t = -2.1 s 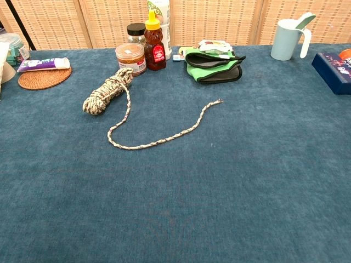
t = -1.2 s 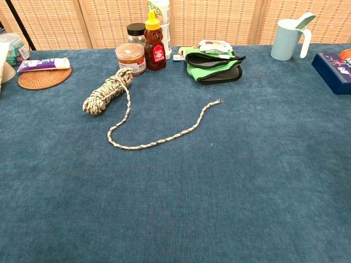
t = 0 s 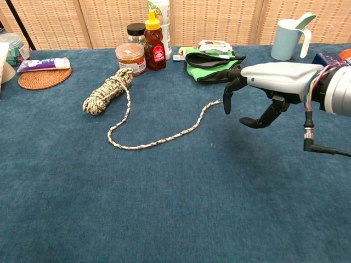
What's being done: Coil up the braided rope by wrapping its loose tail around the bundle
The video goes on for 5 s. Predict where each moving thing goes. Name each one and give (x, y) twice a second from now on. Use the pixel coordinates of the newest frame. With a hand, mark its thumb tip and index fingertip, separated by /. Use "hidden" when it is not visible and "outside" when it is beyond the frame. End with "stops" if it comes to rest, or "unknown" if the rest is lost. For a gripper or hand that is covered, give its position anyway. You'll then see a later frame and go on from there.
right robot hand: (241, 121)/(228, 112) (226, 127)/(212, 112) (207, 133)/(197, 120) (193, 135)/(186, 123) (187, 136)/(180, 125) (183, 135)/(179, 127) (184, 135)/(182, 131) (184, 136)/(183, 131) (184, 134)/(183, 129) (196, 121)/(197, 116) (223, 96)/(224, 91)

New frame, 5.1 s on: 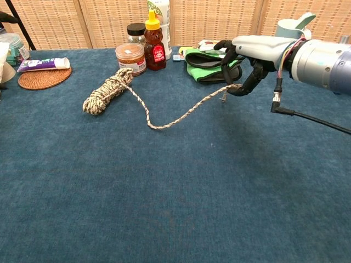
braided rope bundle: (124, 95) (127, 92) (128, 91) (127, 89) (128, 89) (128, 94) (133, 91) (148, 85) (165, 89) (170, 96) (175, 96)
left robot hand: (5, 88)/(18, 21) (78, 93)/(90, 38) (104, 104)/(111, 53) (107, 105)/(109, 57) (108, 109)/(107, 65) (107, 110)/(109, 80) (111, 101)/(117, 79) (126, 94)/(136, 74) (143, 103)/(156, 85) (151, 114)/(167, 97) (158, 115)/(173, 96)
right robot hand: (229, 90)/(230, 85) (251, 78)/(253, 73) (259, 77)/(261, 72) (263, 76)/(265, 71) (265, 75)/(268, 69) (267, 73)/(270, 67) (267, 71)/(271, 65) (253, 48)/(257, 41) outside outside (240, 16)/(244, 9)

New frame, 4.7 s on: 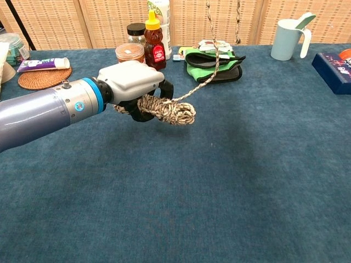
braided rope bundle: (169, 98) (179, 94) (187, 62) (194, 48) (203, 50) (212, 67) (211, 79) (210, 80) (206, 83) (202, 85) (201, 84)
left robot hand: (152, 117)/(168, 100) (162, 111)/(177, 90) (175, 73)/(187, 46) (183, 54)/(193, 26) (191, 52)/(202, 24) (198, 69)/(210, 44) (197, 88)/(214, 64) (196, 95)/(215, 72) (191, 96)/(210, 77) (187, 98)/(205, 80) (188, 96)/(205, 77)
right robot hand: outside (240, 18)/(244, 11) (242, 51)/(247, 44) (244, 77)/(248, 70) (245, 96)/(249, 87) (238, 90)/(243, 80) (210, 47)/(215, 35) (192, 18)/(201, 6) (209, 10)/(216, 2) (229, 16)/(234, 8) (244, 37)/(248, 29)

